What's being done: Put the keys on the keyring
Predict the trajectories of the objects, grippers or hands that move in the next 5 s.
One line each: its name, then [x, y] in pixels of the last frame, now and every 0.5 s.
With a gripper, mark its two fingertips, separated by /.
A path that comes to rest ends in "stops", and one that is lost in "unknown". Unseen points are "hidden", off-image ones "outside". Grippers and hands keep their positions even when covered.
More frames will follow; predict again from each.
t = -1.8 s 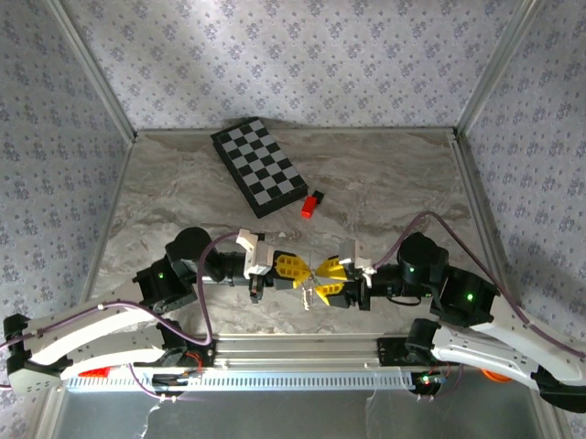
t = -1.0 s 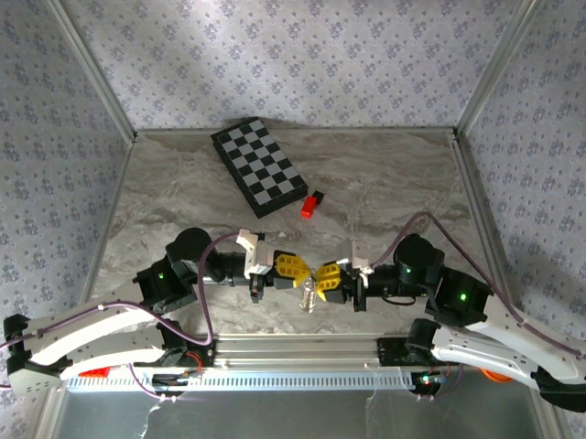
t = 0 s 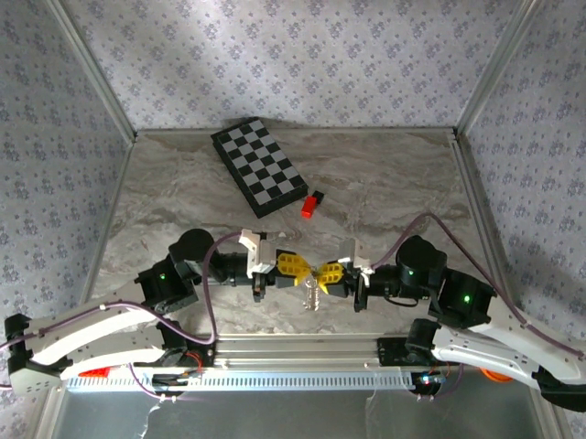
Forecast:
metal keyring holder plate: [312, 283] [314, 282] [313, 279] [312, 277] [310, 274] [312, 272] [317, 269] [312, 259] [303, 249] [295, 241] [292, 230]
key with green tag: [318, 273] [321, 272] [324, 269] [322, 264] [320, 259] [320, 257] hidden hidden hidden hidden hidden
robot's left gripper: [310, 267]/[310, 267] [313, 269]/[313, 269] [312, 267]/[312, 267] [311, 262]/[312, 263] [307, 262]/[307, 262] [305, 257]/[305, 258] [295, 254]/[300, 267] [278, 243]/[294, 279] [254, 239]/[278, 269] [248, 242]/[273, 270] [245, 245]/[269, 274]
robot's right gripper: [314, 278]/[314, 277] [319, 276]/[319, 275] [324, 271]/[324, 271] [325, 263]/[325, 262] [321, 260]/[321, 260] [321, 257]/[321, 257] [326, 255]/[326, 255] [321, 251]/[322, 251] [317, 239]/[317, 239] [312, 230]/[312, 230] [307, 222]/[307, 222]

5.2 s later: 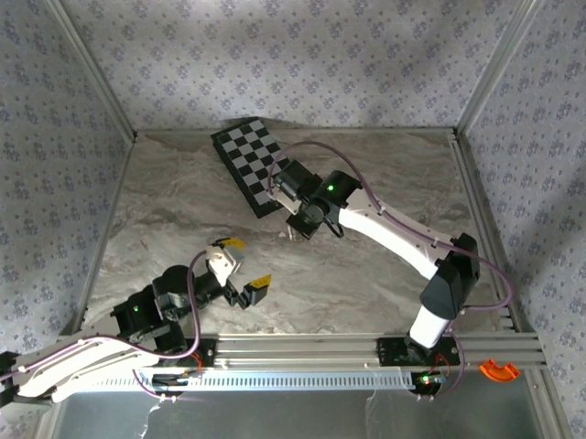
metal keyring holder plate: [293, 225] [290, 240] [294, 244] [295, 254] [297, 263] [298, 267] [300, 270] stops
robot's left gripper: [245, 246]/[270, 274] [252, 246]/[277, 274] [258, 244]/[281, 273] [258, 244]/[282, 272] [258, 243]/[282, 271] [258, 244]/[281, 272] [258, 243]/[282, 272] [261, 244]/[284, 272] [261, 243]/[285, 271] [261, 243]/[285, 271] [249, 239]/[277, 262]
robot's right gripper: [304, 219]/[304, 219] [301, 223]/[301, 222] [309, 235]/[309, 234] [316, 247]/[317, 246] [323, 267]/[323, 267] [328, 279]/[328, 279] [330, 287]/[330, 287] [333, 290]/[333, 290] [331, 291]/[336, 288] [327, 282]/[342, 272] [326, 252]/[358, 235]

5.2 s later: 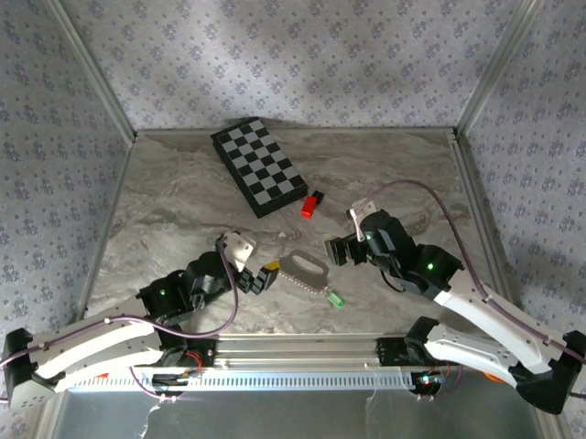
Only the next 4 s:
robot's left gripper: [245, 239]/[274, 260] [236, 235]/[268, 254] [207, 227]/[244, 234] [191, 229]/[225, 237] [152, 247]/[189, 242] [142, 248]/[177, 239] [146, 241]/[180, 233] [154, 221]/[187, 215] [159, 211]/[192, 207]
robot's right gripper: [331, 240]/[364, 225] [376, 217]/[415, 215] [405, 220]/[443, 227] [404, 228]/[441, 233] [400, 236]/[436, 240] [400, 237]/[435, 242] [398, 232]/[431, 236] [399, 212]/[431, 218] [398, 209]/[430, 213]

